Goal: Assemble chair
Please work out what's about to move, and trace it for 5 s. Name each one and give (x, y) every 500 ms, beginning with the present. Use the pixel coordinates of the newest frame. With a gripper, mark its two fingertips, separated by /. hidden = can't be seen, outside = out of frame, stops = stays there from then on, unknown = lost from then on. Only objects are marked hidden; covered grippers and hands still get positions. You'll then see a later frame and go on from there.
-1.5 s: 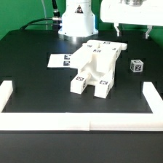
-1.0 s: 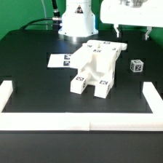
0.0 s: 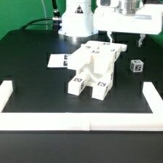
white chair assembly: (94, 66) (90, 70) (85, 74) (81, 77) stops
white cube nut with tags: (137, 66) (137, 66) (137, 66) (137, 66) (137, 66) (137, 66) (137, 66) (137, 66) (137, 66) (136, 62) (135, 52)
gripper: (116, 44)/(136, 46) (111, 49)/(132, 50) (108, 51)/(130, 53) (107, 52)/(130, 53) (120, 50)/(143, 50) (123, 50)/(146, 50) (128, 54)/(150, 54) (128, 61)/(148, 61) (128, 65)/(148, 65) (131, 66)/(142, 66) (131, 63)/(140, 63)

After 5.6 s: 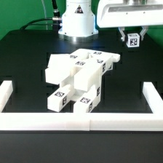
white cube nut with tags: (133, 40) (130, 39) (121, 39) (112, 38) (102, 40) (97, 42) (93, 49) (96, 52) (96, 53) (95, 53) (96, 52)
gripper: (127, 41)/(137, 40) (127, 41)/(137, 40) (111, 39)/(122, 38) (110, 39)/(121, 39) (90, 42)/(102, 41) (90, 43)/(102, 43) (86, 51)/(98, 50) (88, 54)/(100, 53) (88, 55)/(99, 54) (86, 55)/(98, 54) (90, 51)/(102, 51)

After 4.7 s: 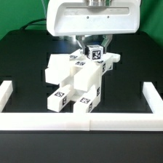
white cube nut with tags: (95, 53) (97, 51) (94, 52) (94, 56) (92, 56) (92, 56) (92, 56) (92, 56) (92, 56) (93, 56) (94, 56)
gripper: (87, 54)/(99, 53) (90, 52)/(101, 51) (86, 54)/(98, 53) (86, 57)/(98, 56) (85, 57)/(96, 56) (85, 57)/(96, 56) (85, 57)/(97, 57) (85, 57)/(98, 57) (87, 56)/(98, 58) (89, 56)/(99, 59) (94, 56)/(100, 59)

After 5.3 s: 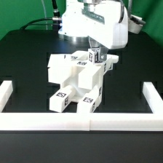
white chair assembly: (82, 78) (83, 78) stops
white cube nut with tags: (96, 56) (98, 57) (101, 58) (101, 58) (101, 58) (101, 58) (101, 58) (101, 58) stops
gripper: (96, 55)/(101, 59) (101, 55)/(102, 59) (103, 56)/(103, 59) (98, 54)/(107, 63) (92, 55)/(112, 61) (87, 57)/(115, 60) (86, 58)/(114, 59) (91, 58)/(108, 58) (94, 58)/(107, 59) (96, 57)/(107, 59) (98, 57)/(107, 60)

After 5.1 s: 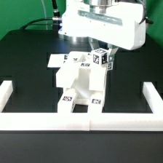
white chair assembly: (84, 79) (85, 79) (88, 80) (91, 80) (95, 80) stops
white cube nut with tags: (100, 57) (102, 57) (105, 57) (108, 57) (110, 56) stops
gripper: (99, 57)/(107, 60) (102, 56)/(107, 60) (106, 56)/(108, 60) (110, 56)/(109, 61) (116, 56)/(111, 61) (116, 55)/(111, 63) (109, 53)/(116, 63) (103, 53)/(121, 61) (100, 54)/(125, 59) (100, 55)/(122, 58) (105, 56)/(117, 57)

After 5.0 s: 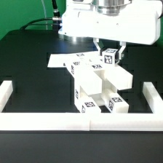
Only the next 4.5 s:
white chair assembly: (96, 81) (96, 81) (97, 81) (98, 81) (99, 81) (102, 80) (103, 80) stops
white cube nut with tags: (110, 57) (111, 57) (112, 57) (113, 57) (115, 57) (117, 57) (119, 57) stops
gripper: (105, 56)/(117, 57) (107, 55)/(116, 58) (110, 55)/(116, 59) (113, 55)/(115, 59) (116, 54)/(115, 59) (120, 55)/(116, 60) (122, 53)/(117, 62) (117, 51)/(120, 63) (111, 52)/(126, 62) (108, 53)/(130, 61)

